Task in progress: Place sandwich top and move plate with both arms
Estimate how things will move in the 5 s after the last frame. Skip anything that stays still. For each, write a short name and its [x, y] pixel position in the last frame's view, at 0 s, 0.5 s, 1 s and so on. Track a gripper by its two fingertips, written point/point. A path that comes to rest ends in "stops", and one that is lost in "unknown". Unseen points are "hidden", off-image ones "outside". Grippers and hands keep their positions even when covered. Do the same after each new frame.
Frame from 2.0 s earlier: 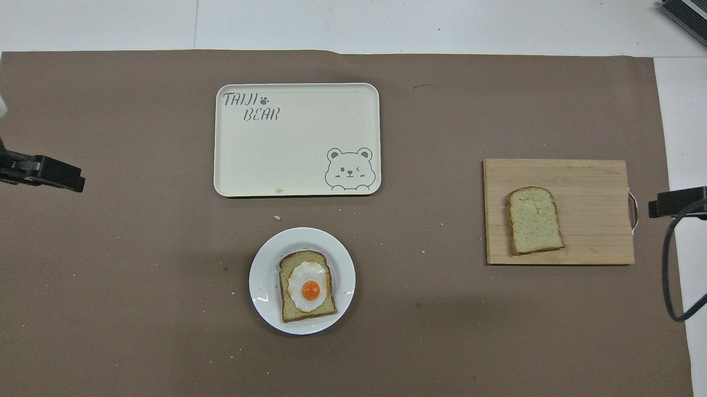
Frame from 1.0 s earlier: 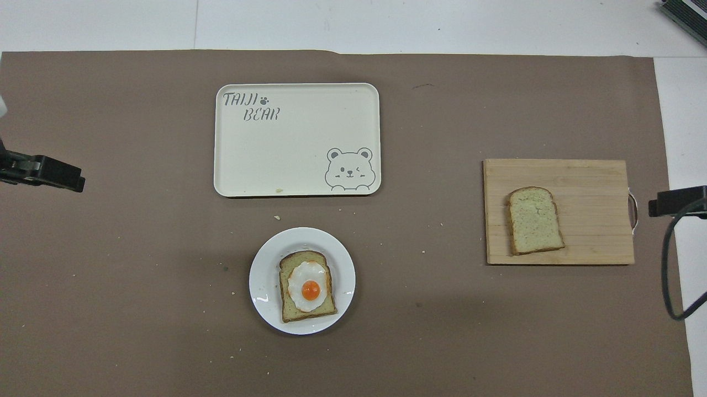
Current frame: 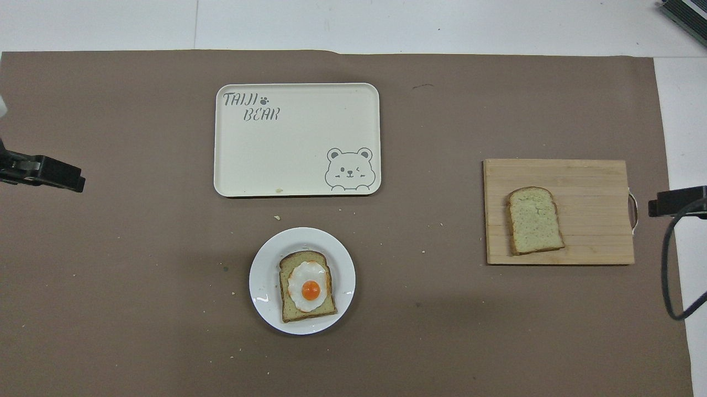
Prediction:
robot's right gripper: outside/[654, 208] outside/[654, 208] outside/[654, 208] outside/[654, 208] outside/[643, 204] [664, 187]/[608, 189] [610, 190]/[567, 194] [581, 202]/[543, 206] [576, 207]/[542, 212] [559, 211]/[545, 213] [553, 212]/[551, 212]

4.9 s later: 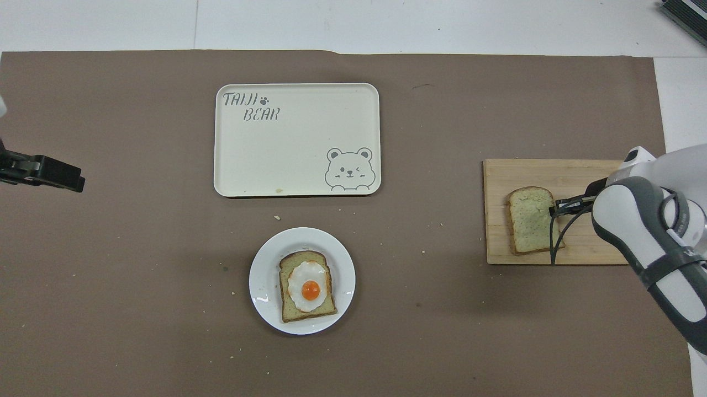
plain bread slice: [535, 221] [536, 218] [542, 219] [521, 228] [449, 240] [363, 257] [316, 268] [306, 279] stops
robot's right gripper: [553, 212]/[551, 212] [555, 209]/[553, 209] [567, 207]/[565, 207] [555, 218]/[553, 218] [476, 230]/[474, 229] [386, 248]/[384, 248] [339, 259]/[337, 259] [316, 277]/[314, 277] [323, 274]/[321, 274] [356, 249]/[326, 249] [442, 213]/[400, 212]

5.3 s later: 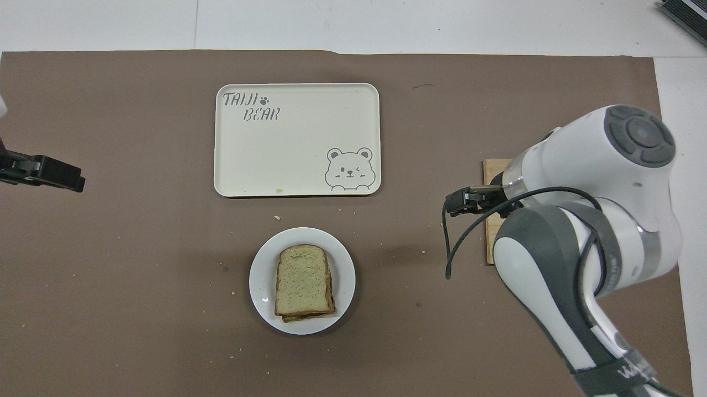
robot's right gripper: [501, 212]/[455, 210] [576, 204]/[526, 199] [634, 188]/[578, 182] [679, 192]/[616, 189] [705, 201]/[642, 197] outside/[663, 194] outside/[652, 193] outside/[649, 206] outside/[672, 227] stops

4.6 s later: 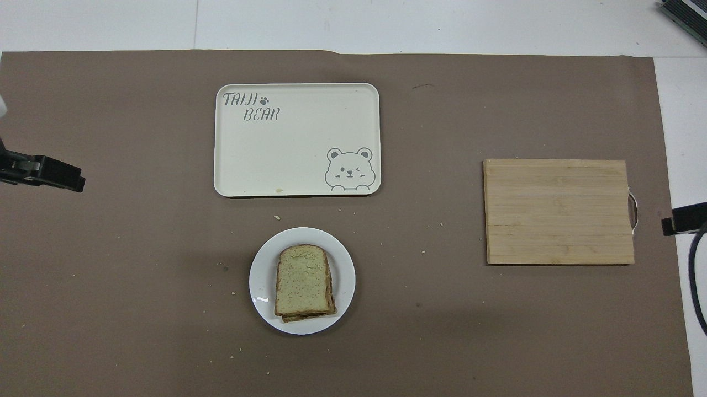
robot's left gripper: [76, 184]/[15, 178] [76, 184]/[15, 178] [76, 184]/[15, 178] [76, 184]/[15, 178] [76, 184]/[15, 178] [80, 188]/[22, 184] [140, 241]/[98, 238] [207, 263]/[175, 262] [259, 286]/[229, 285] [271, 296]/[253, 297] [274, 302]/[265, 303]

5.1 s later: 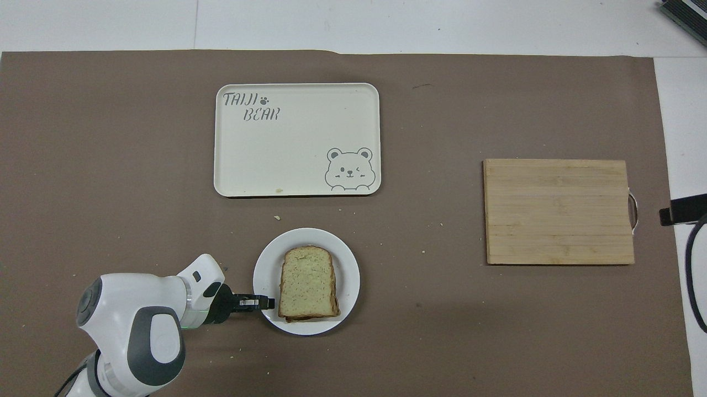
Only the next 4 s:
plain bread slice: [307, 282] [290, 265] [284, 233] [278, 174] [285, 145] [291, 133] stops
round white plate: [306, 281] [287, 267] [281, 237] [277, 179] [284, 150] [289, 139] stops
bread slice with fried egg: [310, 287] [290, 273] [283, 244] [281, 185] [288, 156] [294, 144] stops
robot's left gripper: [273, 302]/[266, 302] [245, 279]/[243, 279] [234, 249]/[233, 250] [232, 192]/[231, 193] [236, 162]/[236, 163] [248, 151]/[243, 157] [211, 136]/[190, 152] [160, 160]/[121, 169] [97, 164]/[41, 168]
robot's right gripper: outside/[667, 218] outside/[653, 209] stops

